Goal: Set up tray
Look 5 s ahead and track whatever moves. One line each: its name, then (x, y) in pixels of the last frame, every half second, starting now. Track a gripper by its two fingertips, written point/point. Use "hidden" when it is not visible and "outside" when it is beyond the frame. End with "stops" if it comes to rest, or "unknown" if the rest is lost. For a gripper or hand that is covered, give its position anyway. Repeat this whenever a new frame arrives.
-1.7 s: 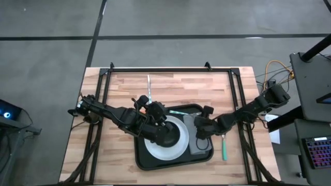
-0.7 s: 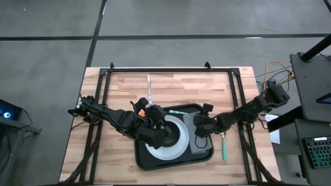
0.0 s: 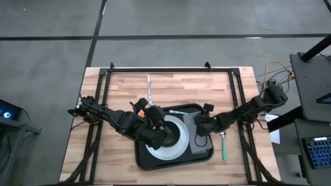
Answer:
fork with teal handle: (186, 114) (187, 111) (189, 107) (202, 114) (202, 126) (202, 133) (202, 131) (198, 132) stops
robot's left gripper: (164, 109)/(165, 111) (163, 109)/(165, 112) (162, 109)/(164, 111) (161, 113)/(163, 116) (160, 120)/(162, 123) (160, 122)/(161, 125) (159, 125)/(161, 128) (159, 127)/(160, 130) (158, 127)/(160, 130) (158, 124)/(159, 127) (156, 118)/(157, 121)
robot's right gripper: (196, 118)/(198, 114) (196, 114)/(196, 112) (200, 107)/(200, 107) (216, 108)/(216, 108) (207, 122)/(207, 122) (207, 122)/(207, 122) (205, 120)/(205, 120) (202, 122)/(202, 122) (202, 122)/(200, 120) (191, 117)/(192, 116) (198, 128)/(199, 127)

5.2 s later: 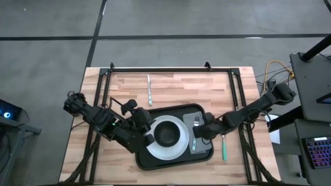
robot's left gripper: (154, 116)/(155, 119) (153, 116)/(154, 118) (152, 118)/(154, 121) (152, 118)/(154, 121) (152, 118)/(154, 121) (151, 114)/(153, 117) (141, 90)/(143, 92) (141, 86)/(143, 86) (147, 77)/(149, 77) (147, 82)/(152, 83) (146, 89)/(151, 89)
robot's right gripper: (199, 131)/(199, 131) (198, 132)/(198, 132) (196, 129)/(196, 129) (193, 129)/(193, 129) (192, 128)/(192, 128) (177, 111)/(177, 111) (172, 92)/(175, 90) (184, 89)/(189, 86) (184, 93)/(189, 90) stops

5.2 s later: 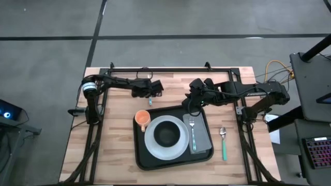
knife with teal handle: (149, 90) (149, 90) (151, 90) (154, 89) (159, 86) (166, 86) (178, 97) (182, 102) (184, 105) (186, 107) (187, 110)
robot's left gripper: (146, 93)/(151, 92) (148, 94)/(152, 93) (149, 96)/(152, 96) (156, 94)/(156, 94) (160, 90)/(160, 90) (164, 90)/(165, 90) (177, 100)/(178, 101) (181, 105)/(182, 106) (182, 106)/(182, 107) (183, 111)/(184, 112) (183, 111)/(184, 113)
robot's right gripper: (186, 94)/(190, 91) (185, 94)/(188, 91) (185, 90)/(188, 88) (187, 88)/(189, 86) (205, 84)/(207, 83) (201, 100)/(204, 98) (198, 105)/(201, 102) (190, 109)/(192, 106) (184, 109)/(186, 106) stops

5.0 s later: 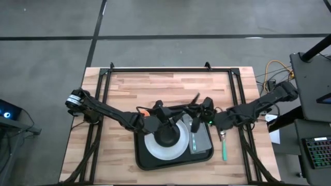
knife with teal handle: (187, 110) (209, 120) (208, 130) (205, 134) (200, 134) (196, 134) (194, 133) stops
robot's left gripper: (183, 111)/(184, 113) (172, 108)/(174, 112) (170, 111)/(172, 115) (170, 111)/(172, 116) (170, 112)/(172, 116) (170, 114)/(171, 118) (170, 116)/(171, 120) (170, 116)/(171, 120) (166, 113)/(167, 117) (159, 109)/(160, 113) (159, 109)/(159, 113)
robot's right gripper: (184, 108)/(184, 108) (206, 123)/(206, 123) (204, 133)/(204, 133) (201, 134)/(201, 134) (198, 136)/(198, 136) (194, 133)/(195, 133) (194, 133)/(195, 133) (198, 130)/(200, 129) (189, 130)/(194, 128) (192, 133)/(196, 132) (193, 136)/(196, 135)

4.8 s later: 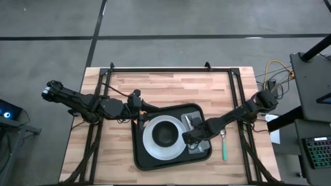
knife with teal handle: (193, 133) (193, 133) (192, 133) (192, 131) (194, 127) (193, 119) (189, 114) (187, 111) (186, 109) (183, 107) (181, 110)
robot's left gripper: (159, 109)/(159, 113) (159, 109)/(159, 113) (159, 109)/(159, 113) (158, 109)/(159, 114) (167, 112)/(168, 116) (178, 122)/(178, 125) (188, 128)/(188, 131) (183, 126)/(183, 129) (185, 123)/(185, 126) (184, 123)/(184, 126) (184, 128)/(184, 129)
robot's right gripper: (192, 136)/(195, 135) (193, 137)/(196, 136) (193, 137)/(193, 137) (193, 137)/(193, 137) (192, 132)/(192, 132) (193, 120)/(193, 120) (187, 120)/(187, 120) (188, 125)/(188, 125) (188, 115)/(188, 115) (181, 114)/(181, 114) (180, 116)/(180, 116)

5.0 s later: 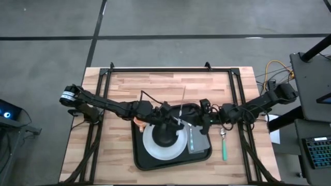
knife with teal handle: (181, 110) (186, 117) (182, 119) (179, 119) (184, 114) (185, 102) (185, 104) (186, 105) (188, 106) (188, 103) (187, 98)
robot's left gripper: (184, 128)/(184, 129) (182, 134)/(179, 138) (181, 136)/(177, 140) (178, 139)/(178, 139) (182, 132)/(182, 133) (184, 114)/(184, 115) (184, 111)/(184, 112) (184, 112)/(184, 112) (184, 120)/(184, 121) (185, 115)/(185, 115) (185, 109)/(185, 110)
robot's right gripper: (180, 116)/(180, 116) (184, 123)/(183, 123) (180, 125)/(180, 125) (177, 125)/(177, 125) (184, 123)/(183, 119) (189, 104)/(193, 101) (184, 104)/(188, 102) (185, 103)/(188, 101) (184, 112)/(188, 109) (188, 105)/(192, 102) (185, 101)/(189, 100)

